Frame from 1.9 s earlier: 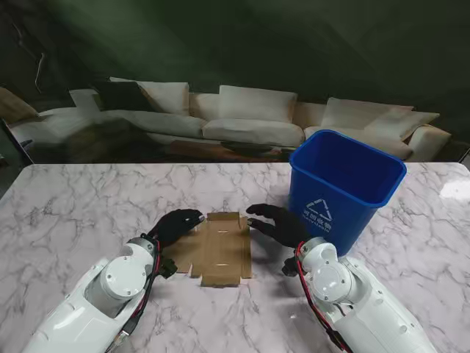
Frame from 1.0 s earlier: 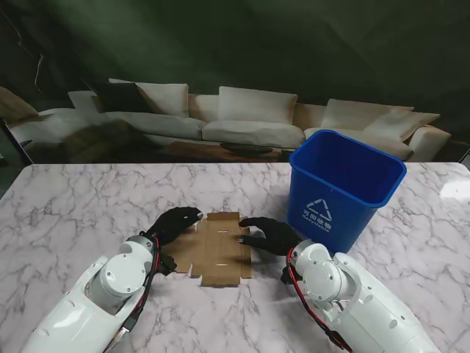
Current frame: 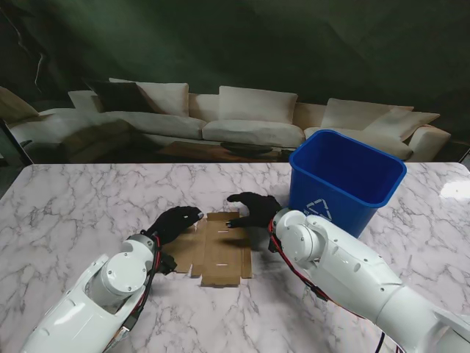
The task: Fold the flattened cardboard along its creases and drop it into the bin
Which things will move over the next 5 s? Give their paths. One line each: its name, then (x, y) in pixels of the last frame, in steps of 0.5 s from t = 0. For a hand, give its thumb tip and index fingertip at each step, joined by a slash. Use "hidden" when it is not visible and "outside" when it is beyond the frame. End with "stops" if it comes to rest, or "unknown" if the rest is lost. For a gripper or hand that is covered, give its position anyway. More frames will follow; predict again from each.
brown flattened cardboard: (211, 249) (211, 249) (211, 249) (208, 256) (206, 262) (207, 260) (215, 256) (216, 249) stops
left hand: (201, 215)/(198, 210) (201, 214)/(198, 210) (201, 214)/(198, 210) (201, 214)/(198, 210) (201, 215)/(198, 210) (201, 214)/(197, 209) (199, 212)/(195, 208) (197, 211)/(193, 207) (197, 211)/(194, 207) (196, 210)/(193, 206) (191, 209)/(188, 204)
right hand: (227, 224)/(228, 199) (220, 223)/(221, 201) (219, 229)/(221, 209) (221, 226)/(222, 214) (224, 229)/(224, 220) (230, 232)/(228, 222) (242, 234)/(241, 222) (242, 237)/(247, 224) (233, 229)/(243, 214) (222, 248)/(226, 226) (215, 277)/(218, 256)

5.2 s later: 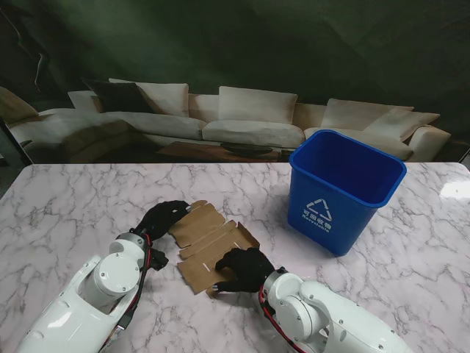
left hand: (189, 208)/(186, 204) (180, 207)/(175, 203) (182, 204)/(175, 200) (190, 207)/(183, 204) (195, 207)/(189, 204) (202, 209)/(197, 204) (206, 198)/(203, 193) (213, 196)/(212, 192) (220, 203)/(220, 198) (223, 213)/(223, 209) (225, 224)/(220, 221)
right hand: (214, 288)/(217, 268) (214, 285)/(216, 265) (214, 287)/(216, 269) (214, 289)/(216, 271) (213, 289)/(215, 270) (211, 285)/(213, 266) (209, 282)/(212, 265) (207, 276)/(210, 259) (206, 272)/(210, 256) (207, 272)/(211, 257) (211, 277)/(214, 262)

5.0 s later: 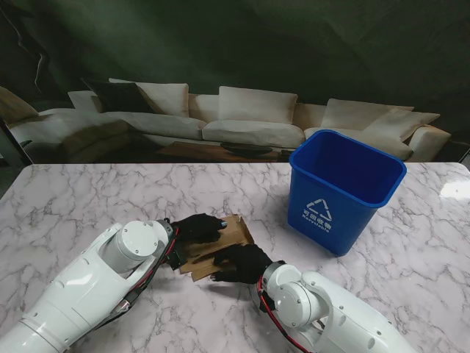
left hand: (225, 224)/(220, 221) (226, 223)/(220, 220) (226, 222)/(219, 219) (224, 222)/(218, 218) (221, 216)/(217, 211) (218, 212)/(212, 208) (215, 210)/(209, 210) (213, 208)/(206, 211) (214, 210)/(206, 212) (217, 221)/(207, 215) (210, 231)/(209, 214)

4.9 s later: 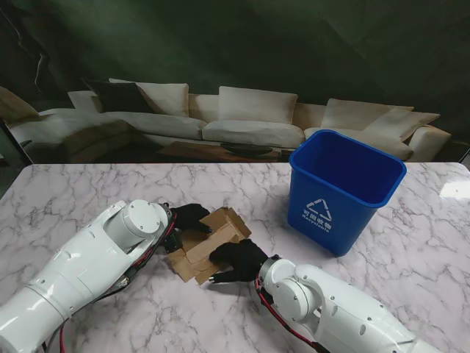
brown flattened cardboard: (209, 245) (210, 244) (198, 225) (201, 204) (207, 204) (211, 205) (213, 204) (217, 206) (220, 192) (253, 146) (313, 136)
left hand: (211, 231)/(209, 214) (209, 231)/(209, 214) (192, 210)/(192, 195) (195, 192)/(194, 175) (200, 193)/(196, 177) (203, 194)/(199, 178) (204, 195)/(199, 179) (207, 199)/(199, 183) (197, 196)/(194, 183) (190, 199)/(192, 191) (190, 201)/(191, 194)
right hand: (210, 279)/(210, 258) (211, 279)/(213, 258) (213, 265)/(211, 246) (213, 267)/(217, 254) (216, 250)/(228, 224) (211, 230)/(231, 210) (214, 211)/(238, 198) (219, 204)/(241, 191) (222, 190)/(239, 171) (257, 144)/(272, 115) (314, 132)/(330, 101)

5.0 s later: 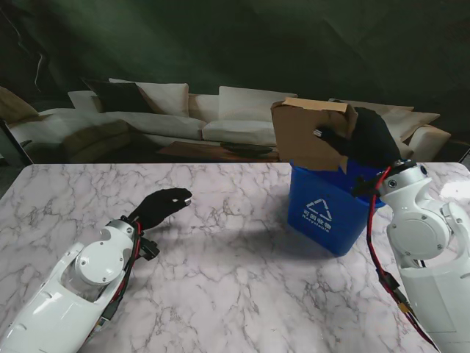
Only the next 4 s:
brown flattened cardboard: (313, 136) (332, 147) (333, 172) (328, 193) hidden (326, 208) stops
left hand: (190, 201)/(191, 194) (192, 203)/(193, 196) (193, 204)/(194, 197) (194, 205)/(194, 198) (193, 205)/(194, 198) (196, 206)/(197, 199) (203, 208)/(204, 202) (204, 215)/(205, 209) (202, 217)/(202, 212)
right hand: (314, 132)/(330, 101) (334, 141)/(347, 117) (335, 150)/(340, 130) (312, 163)/(312, 136) (255, 186)/(247, 156) (222, 205)/(213, 179) (220, 223)/(217, 204) (234, 223)/(233, 205) (244, 221)/(243, 203)

